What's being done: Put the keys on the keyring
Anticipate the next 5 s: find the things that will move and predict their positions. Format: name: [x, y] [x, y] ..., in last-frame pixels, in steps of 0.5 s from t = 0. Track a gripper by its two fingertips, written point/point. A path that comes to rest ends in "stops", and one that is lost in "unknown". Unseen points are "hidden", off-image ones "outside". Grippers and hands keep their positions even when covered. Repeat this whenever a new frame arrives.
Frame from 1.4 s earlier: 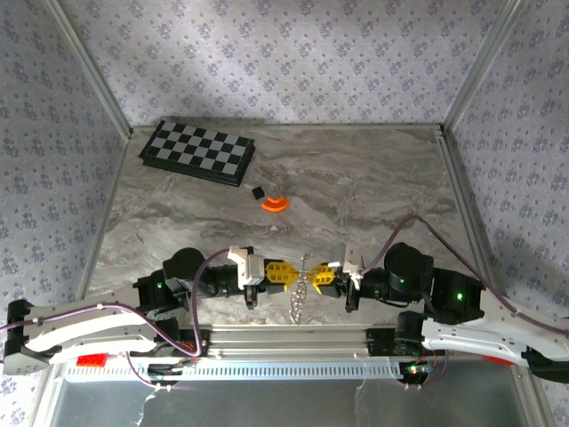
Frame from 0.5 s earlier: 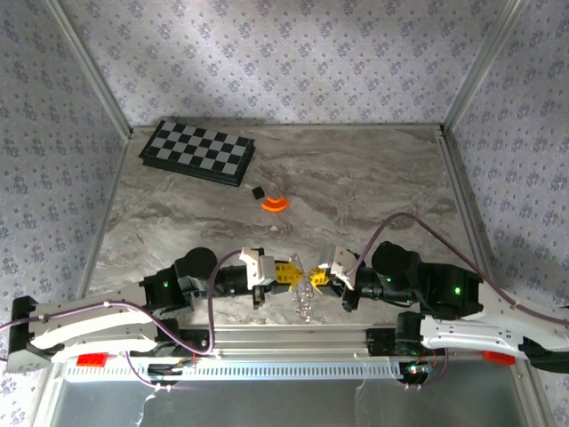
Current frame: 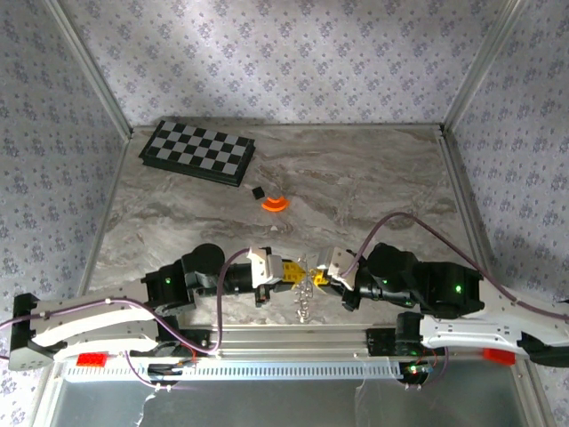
metal disc with keyrings: [303, 288] [302, 284] [300, 279] [305, 269] [306, 254] [309, 246] [316, 238] [307, 234] [301, 227] [295, 221] [293, 220]
robot's left gripper: [304, 272]/[304, 272] [302, 273]/[303, 273] [300, 269]/[300, 269] [291, 263]/[296, 281] [278, 251]/[289, 288] [259, 246]/[277, 283] [258, 244]/[278, 278] [263, 246]/[284, 278] [265, 247]/[286, 278] [263, 245]/[284, 275] [259, 242]/[281, 272]
robot's right gripper: [313, 277]/[313, 277] [313, 272]/[313, 272] [313, 262]/[314, 262] [314, 249]/[314, 248] [315, 244]/[315, 244] [322, 232]/[322, 231] [328, 225]/[328, 224] [322, 219]/[322, 219] [312, 215]/[312, 215] [304, 211]/[304, 211] [303, 210]/[303, 209]

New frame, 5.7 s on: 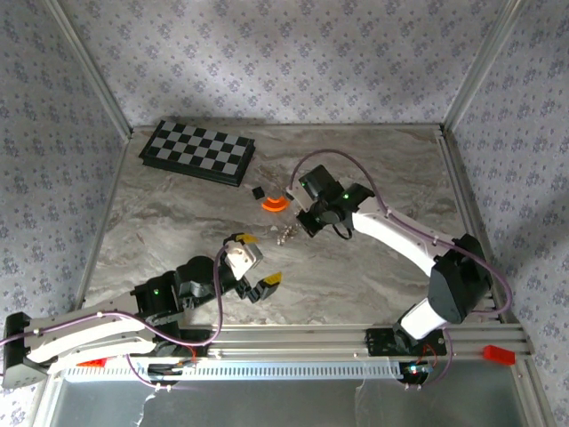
metal disc with keyrings: [293, 228] [291, 229] [295, 238] [299, 244] [303, 251] [306, 255] stops
robot's left gripper: [256, 241]/[279, 271] [256, 239]/[279, 269] [249, 236]/[273, 266] [243, 236]/[267, 264] [243, 237]/[268, 265] [247, 238]/[272, 264] [239, 228]/[270, 248] [198, 220]/[235, 227] [161, 226]/[197, 225] [138, 236]/[173, 227] [133, 237]/[166, 225]
robot's right gripper: [305, 219]/[306, 219] [310, 229]/[311, 229] [315, 252]/[315, 252] [321, 275]/[321, 275] [322, 283]/[322, 283] [322, 281]/[328, 279] [327, 269]/[342, 263] [338, 249]/[369, 238] [365, 231]/[399, 230] [370, 234]/[405, 231] [375, 237]/[409, 236]

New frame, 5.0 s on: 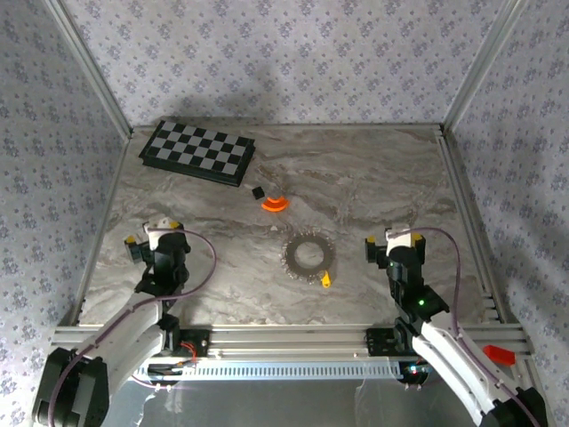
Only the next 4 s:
robot's left gripper: [133, 237]/[166, 226] [134, 233]/[167, 221] [138, 222]/[170, 211] [143, 217]/[174, 207] [148, 212]/[179, 204] [154, 211]/[185, 206] stops
robot's right gripper: [375, 237]/[409, 236] [379, 228]/[412, 229] [376, 222]/[408, 223] [377, 211]/[409, 212] [384, 205]/[416, 208] [383, 206]/[414, 209] [386, 202]/[417, 205] stops

